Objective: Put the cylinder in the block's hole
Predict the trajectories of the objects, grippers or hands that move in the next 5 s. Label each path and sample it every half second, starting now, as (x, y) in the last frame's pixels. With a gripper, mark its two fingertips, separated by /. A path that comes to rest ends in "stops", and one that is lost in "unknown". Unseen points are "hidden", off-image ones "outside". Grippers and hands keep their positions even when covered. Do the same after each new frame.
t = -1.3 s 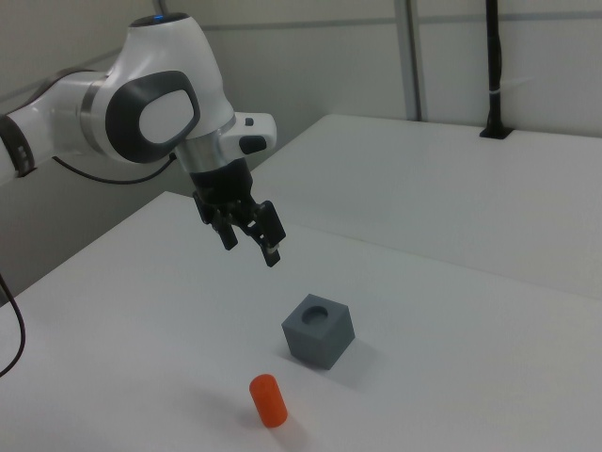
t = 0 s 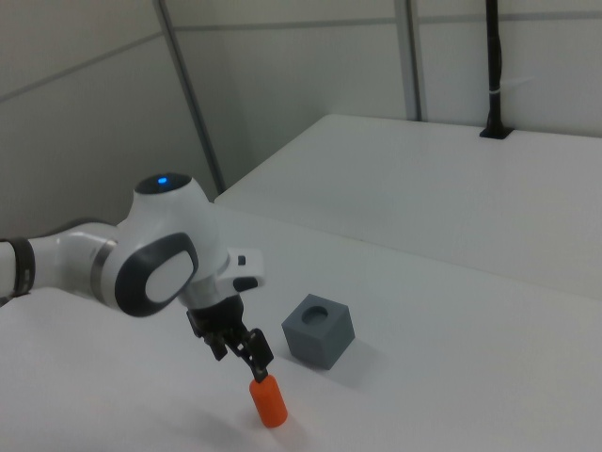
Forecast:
orange cylinder: (268, 400) (268, 400) (269, 384) (271, 357) (275, 331) (292, 318) (308, 305) (310, 302) (304, 299) (306, 301) (307, 303)
gripper: (261, 377)/(224, 357) (274, 396)/(238, 376) (281, 407)/(254, 393) (278, 406)/(257, 396) (286, 327)/(264, 320) (315, 312)/(294, 306) (318, 306)/(297, 299) (319, 303)/(298, 296) (312, 300)/(291, 294) (321, 304)/(300, 297) (316, 308)/(296, 301)

